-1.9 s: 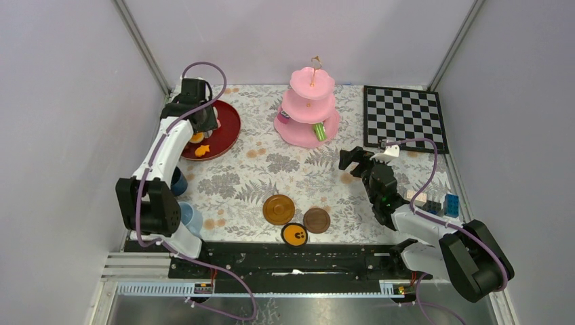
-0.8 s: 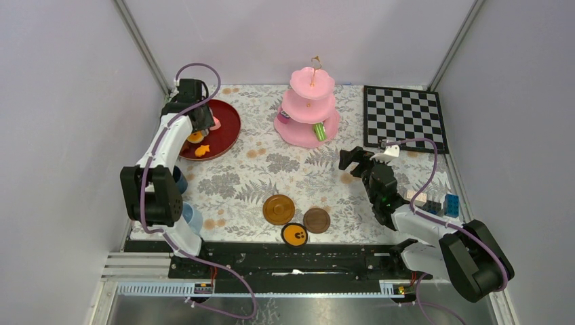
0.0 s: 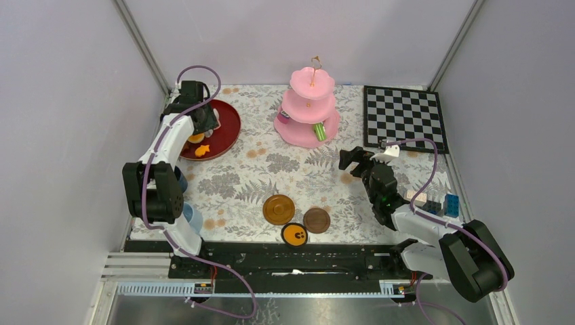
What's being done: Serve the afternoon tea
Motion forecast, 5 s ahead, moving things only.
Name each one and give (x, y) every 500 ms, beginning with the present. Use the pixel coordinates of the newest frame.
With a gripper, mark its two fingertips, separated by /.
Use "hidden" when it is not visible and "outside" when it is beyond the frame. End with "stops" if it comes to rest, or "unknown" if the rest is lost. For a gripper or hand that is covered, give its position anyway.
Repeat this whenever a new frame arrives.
metal serving tongs: (211, 125) (212, 126) (215, 132) (221, 141) (230, 137) (226, 139) (225, 140) (221, 138) (221, 135) (223, 132) (223, 129)
robot's left gripper: (203, 130)/(213, 126) (204, 132)/(214, 128) (206, 133)/(216, 129) (206, 135)/(217, 131) (213, 157)/(236, 151) (215, 164)/(238, 159) (221, 166)/(233, 163) (222, 165)/(230, 163) (216, 147)/(226, 143) (219, 142)/(228, 137) (217, 134)/(225, 128)

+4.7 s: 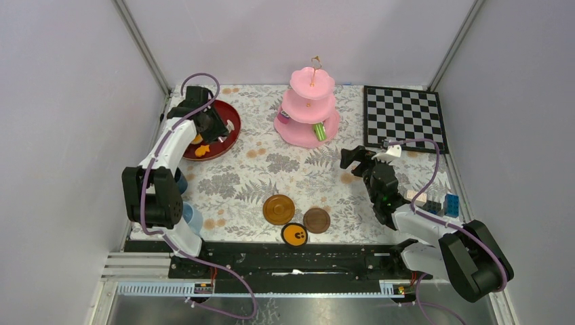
robot's left gripper: (219, 139)/(227, 134) (214, 130)/(222, 124) (214, 125)/(221, 120) (212, 122)/(218, 116) (210, 122)/(216, 116) (210, 119)/(213, 117) (219, 122)/(223, 120) (215, 130)/(219, 128) (212, 132)/(218, 129) (213, 131)/(223, 127) (213, 157)/(236, 150)

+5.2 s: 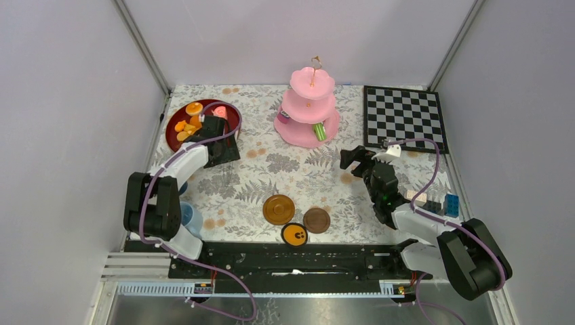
metal serving tongs: (231, 140) (229, 146) (226, 147) (245, 153) (254, 159) (260, 165) (265, 169) (263, 170) (261, 171) (260, 172) (250, 156)
robot's left gripper: (215, 164)/(235, 158) (216, 164)/(227, 162) (225, 168)/(225, 168) (240, 155)/(240, 155) (255, 162)/(255, 162) (258, 166)/(258, 166) (255, 165)/(255, 165) (247, 163)/(247, 163) (241, 162)/(241, 162) (232, 171)/(256, 166) (234, 182)/(255, 175)
robot's right gripper: (343, 150)/(363, 156) (340, 149)/(360, 155) (331, 147)/(352, 151) (290, 151)/(308, 157) (269, 143)/(286, 152) (267, 156)/(278, 164) (269, 161)/(269, 161) (263, 158)/(263, 158) (256, 156)/(256, 156) (270, 162)/(270, 162) (261, 155)/(272, 159)

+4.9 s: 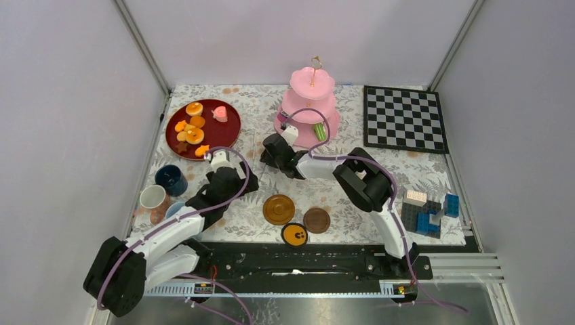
metal serving tongs: (250, 156) (250, 155) (250, 154) (250, 154) (246, 150) (234, 139) (221, 129) stops
robot's left gripper: (233, 184)/(255, 177) (239, 180)/(260, 176) (248, 170)/(270, 168) (250, 169)/(261, 167) (246, 160)/(257, 159) (213, 133)/(223, 131) (211, 133)/(220, 131) (214, 134)/(224, 133) (215, 132)/(225, 129) stops
robot's right gripper: (262, 155)/(271, 158) (287, 135)/(305, 140) (304, 143)/(320, 147) (306, 144)/(322, 148) (309, 144)/(325, 149) (313, 143)/(328, 147) stops

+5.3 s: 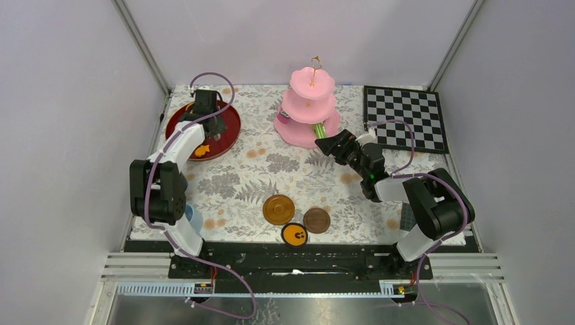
pink swirl cake: hidden (216, 106) (276, 138) (296, 133) (305, 131) stops
metal serving tongs: (217, 127) (212, 125) (264, 143) (285, 139) (296, 137) (298, 137) (286, 136) (265, 135) (230, 139) (205, 148) (205, 164)
robot's left gripper: (213, 131)/(219, 128) (211, 130)/(218, 128) (256, 163)/(263, 164) (278, 156)/(285, 158) (290, 148)/(297, 149) (290, 148)/(296, 150) (288, 146)/(298, 149) (269, 145)/(280, 148) (188, 141)/(201, 138) (188, 147)/(199, 143) (188, 147)/(201, 141)
robot's right gripper: (316, 140)/(328, 147) (317, 141)/(329, 147) (342, 130)/(360, 136) (349, 136)/(368, 144) stops

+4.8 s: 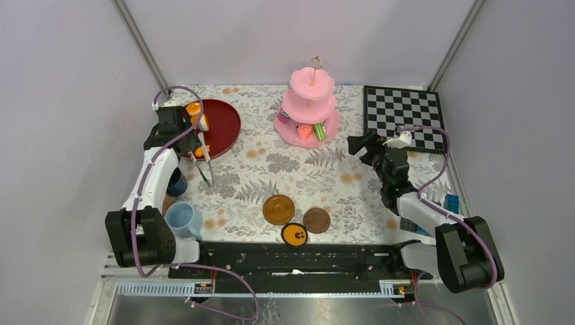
metal serving tongs: (203, 161) (207, 168) (209, 172) (194, 158) (198, 151) (207, 141) (216, 131) (220, 118) (234, 123) (231, 136) (226, 137)
round red tray: (203, 129) (203, 129) (203, 129) (203, 129) (203, 129) (208, 123) (215, 112) stops
blue frosted donut: hidden hidden (226, 119) (226, 119) (226, 119) (230, 113) (236, 102) (236, 102) hidden (236, 102) (236, 102)
orange glazed bun: (194, 109) (194, 109) (194, 109) (194, 109) (194, 109) (198, 103) (204, 93) stops
round orange cookie: (198, 121) (198, 121) (198, 121) (198, 121) (198, 121) (202, 115) (208, 106) stops
orange fish-shaped pastry: hidden hidden (181, 126) (181, 126) (181, 126) (185, 120) (192, 110) stops
small golden biscuit: hidden hidden hidden (182, 136) (182, 136) (187, 130) (195, 119) stops
robot's left gripper: (184, 148)/(196, 143) (196, 161)/(211, 153) (208, 177)/(218, 165) (222, 174)/(225, 171) (226, 172)/(226, 172) (232, 164)/(232, 164) (228, 158)/(228, 158) (229, 136)/(229, 136) (238, 143)/(238, 143) (230, 168)/(230, 168) (246, 166)/(246, 166)

